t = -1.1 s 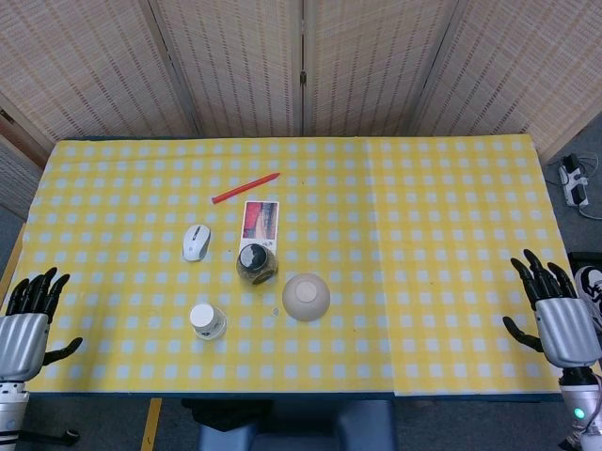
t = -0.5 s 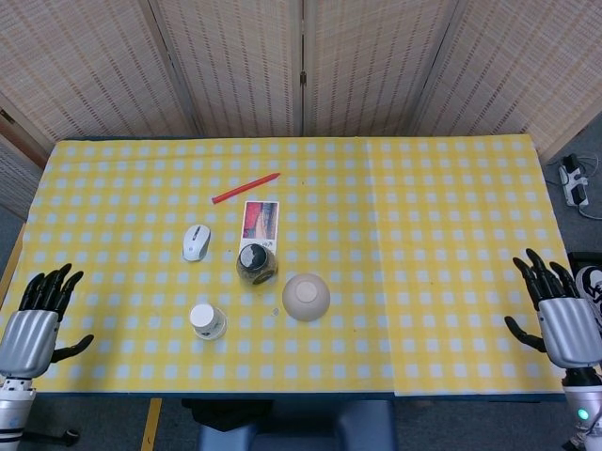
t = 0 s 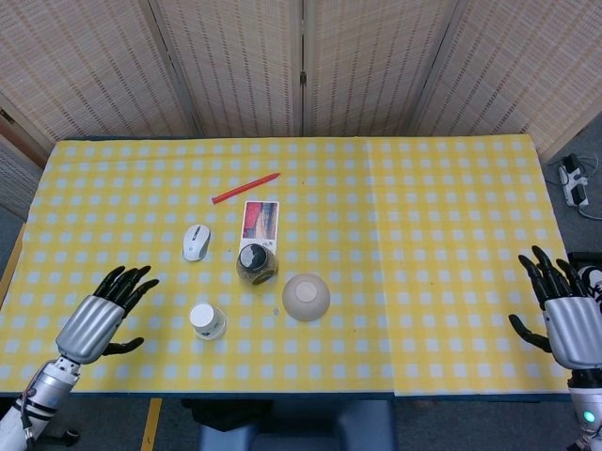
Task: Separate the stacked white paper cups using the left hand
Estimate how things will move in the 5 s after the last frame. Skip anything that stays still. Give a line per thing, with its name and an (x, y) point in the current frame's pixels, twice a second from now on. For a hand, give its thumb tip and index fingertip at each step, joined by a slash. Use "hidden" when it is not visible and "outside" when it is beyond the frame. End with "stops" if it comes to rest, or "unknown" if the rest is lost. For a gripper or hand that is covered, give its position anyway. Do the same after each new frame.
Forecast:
white paper cup: (208, 321) (208, 321) (208, 321) (208, 321) (209, 320) (211, 313) (211, 301) (205, 301) (191, 287) (160, 288) (167, 297)
white paper cup: (209, 322) (209, 322) (209, 322) (209, 322) (210, 321) (213, 314) (214, 302) (210, 304) stops
left robot hand: (142, 339)/(158, 281) (185, 346)/(212, 300) (203, 335)/(228, 299) (200, 332)/(223, 301) (198, 327)/(218, 301) (199, 322)/(217, 299) (198, 314)/(216, 289) (193, 314)/(211, 289) (180, 302)/(196, 275) (151, 302)/(165, 275) (159, 311)/(173, 284)

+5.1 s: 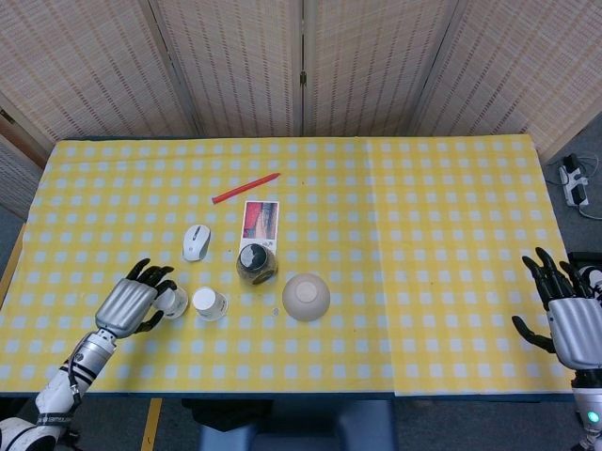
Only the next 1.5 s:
left robot hand: (162, 313)/(176, 287) (167, 313)/(181, 288) (170, 313)/(184, 285) (171, 315)/(188, 275)

